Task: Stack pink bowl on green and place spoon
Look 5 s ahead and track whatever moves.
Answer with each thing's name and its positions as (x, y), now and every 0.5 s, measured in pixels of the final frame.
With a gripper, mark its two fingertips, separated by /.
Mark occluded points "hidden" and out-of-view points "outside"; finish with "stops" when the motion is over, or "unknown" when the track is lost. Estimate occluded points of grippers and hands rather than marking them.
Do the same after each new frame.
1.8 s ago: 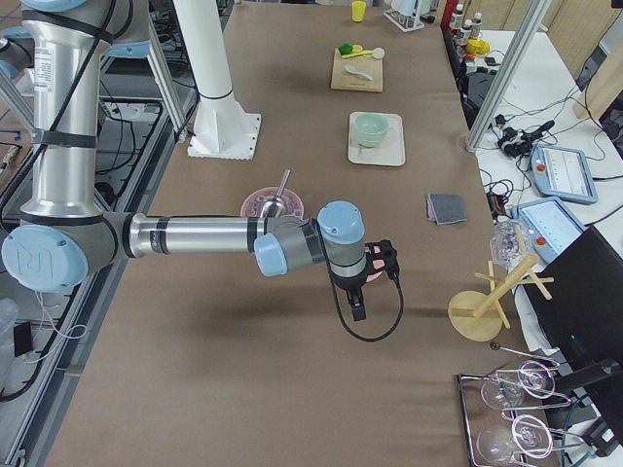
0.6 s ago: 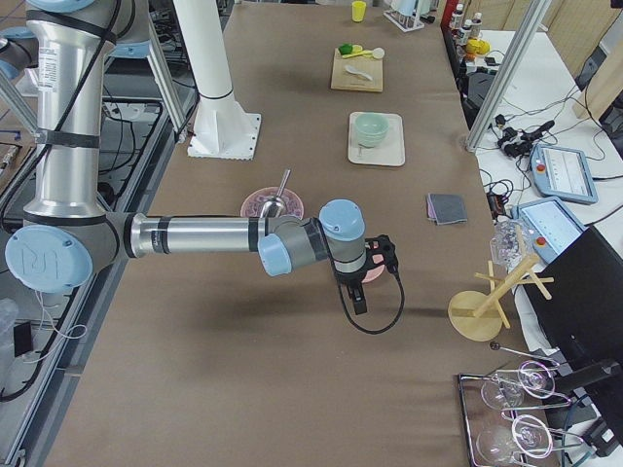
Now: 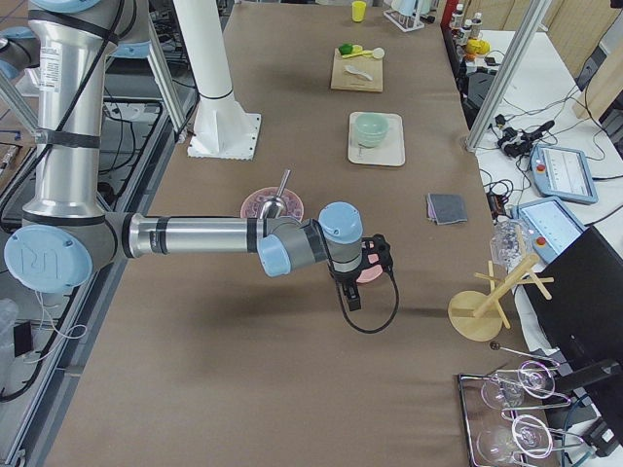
small pink bowl: (363, 268) (363, 268) (363, 268) (363, 268) (370, 240) (380, 197) (386, 151) (371, 118) stops
robot's left gripper: outside outside outside outside outside outside/(346, 1) (354, 24)/(353, 31) (361, 33)/(358, 42) (366, 42)/(361, 52) (361, 59)/(355, 69) (363, 69)/(358, 77)
robot's right gripper: (344, 274)/(353, 305) (346, 263)/(353, 291) (353, 269)/(357, 295) (359, 273)/(360, 296) (360, 275)/(361, 286) (375, 239)/(375, 240) (379, 161)/(379, 162) (364, 123)/(364, 124) (362, 125)/(361, 126) (367, 120)/(363, 127) (376, 112)/(367, 130)

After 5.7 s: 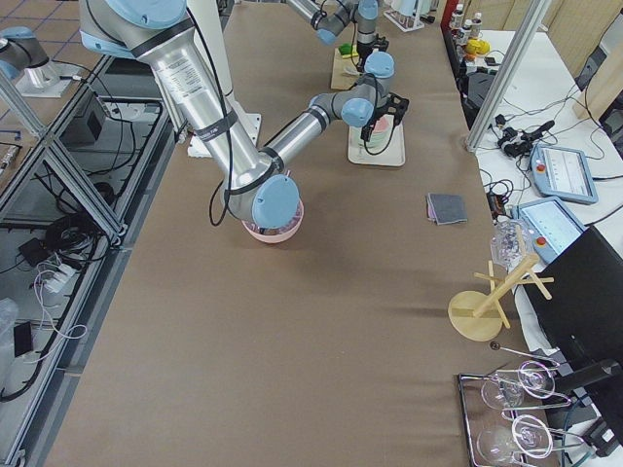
white spoon: (357, 72) (363, 81) (368, 90) (373, 99) (377, 109) (382, 119) (385, 125) stops
robot's left gripper: (362, 75)/(360, 78) (367, 78)/(366, 80) (376, 86)/(376, 88) (374, 105)/(374, 107) (376, 111)/(376, 113) (381, 113)/(380, 115) (381, 97)/(380, 106) (371, 57)/(367, 67) (365, 13)/(359, 22) outside/(347, 0) outside
robot's right gripper: (376, 121)/(367, 141) (379, 146)/(371, 168) (373, 188)/(370, 212) (373, 203)/(371, 228) (373, 204)/(371, 229) (374, 203)/(372, 228) (378, 203)/(375, 228) (380, 221)/(381, 248) (386, 250)/(391, 279) (386, 266)/(393, 296) (385, 269)/(393, 299)

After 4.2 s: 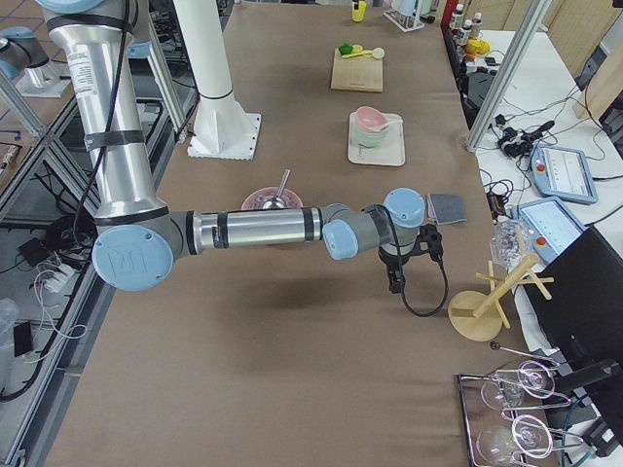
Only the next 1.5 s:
robot's left gripper: (360, 1)/(354, 10) outside stops

